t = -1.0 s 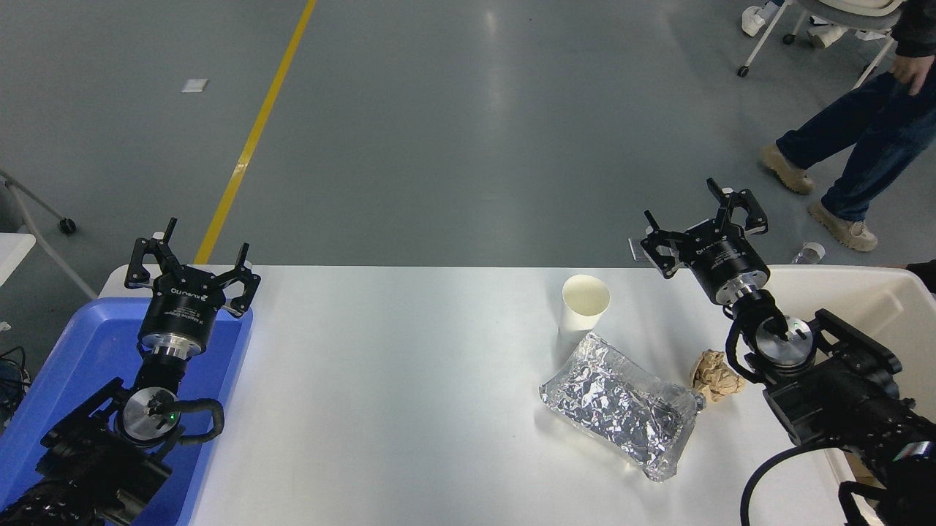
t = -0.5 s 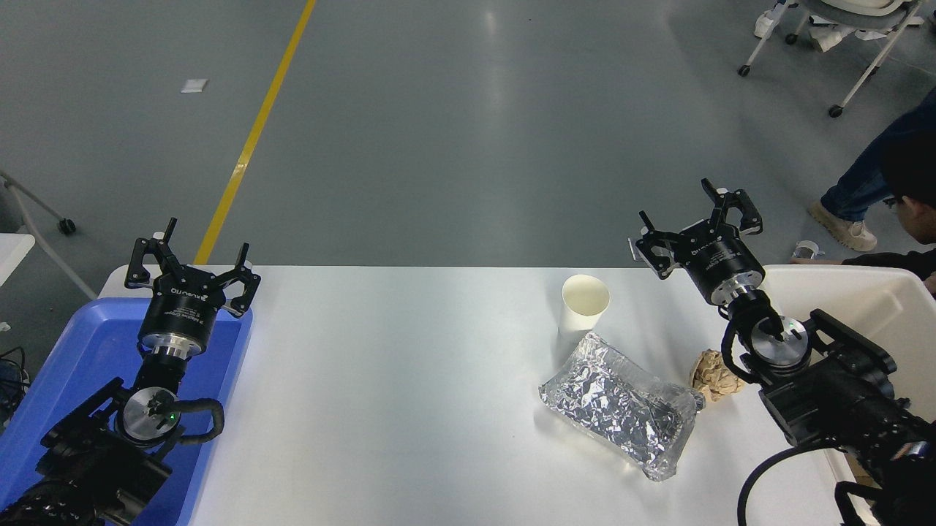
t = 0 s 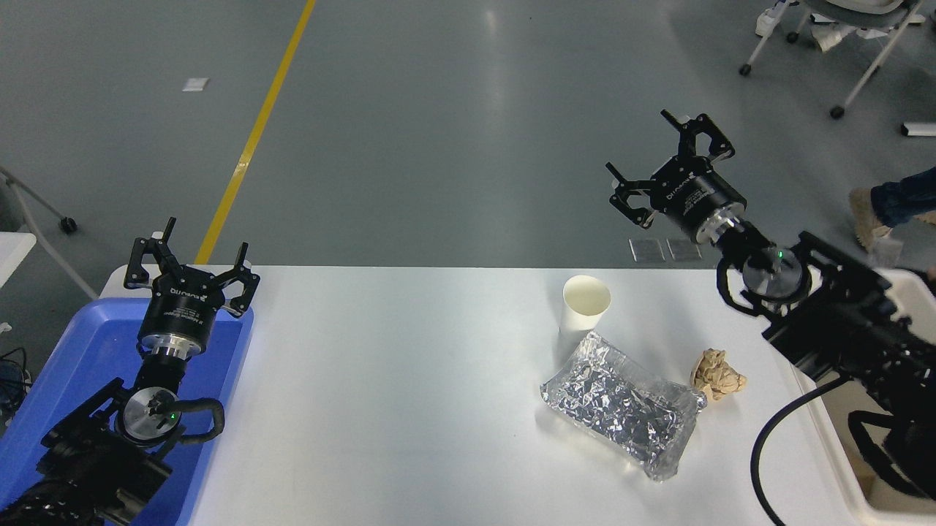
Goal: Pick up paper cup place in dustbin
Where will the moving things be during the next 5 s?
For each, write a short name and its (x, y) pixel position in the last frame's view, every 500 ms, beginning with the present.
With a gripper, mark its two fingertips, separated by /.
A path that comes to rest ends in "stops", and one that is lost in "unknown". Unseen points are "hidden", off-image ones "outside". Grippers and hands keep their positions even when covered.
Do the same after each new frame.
white paper cup: (585, 304) (585, 304) (585, 304) (585, 304) (585, 304) (585, 304) (585, 304) (585, 305) (577, 285) (593, 238) (671, 183)
robot's right gripper: (646, 98)/(603, 153) (547, 88)/(580, 140) (602, 249)/(670, 251) (699, 326)/(779, 312) (682, 301)/(758, 289) (616, 254)/(678, 246) (593, 283)/(644, 283) (606, 307)/(606, 307) (593, 295)/(593, 295) (628, 225)/(628, 225) (660, 167)/(660, 167)

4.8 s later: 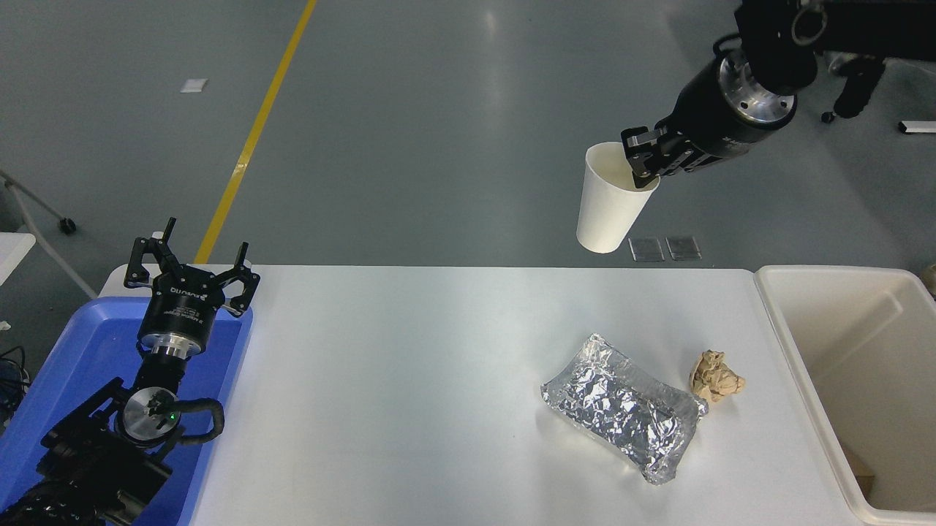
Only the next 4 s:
white paper cup: (613, 197) (752, 164) hidden hidden (870, 391) hidden hidden hidden hidden
robot's right gripper: (645, 180)/(645, 180) (788, 145)/(788, 145) outside outside (883, 382)/outside (891, 322)/outside (800, 240)/(879, 237) (618, 261)/(693, 258) (567, 254)/(643, 253)

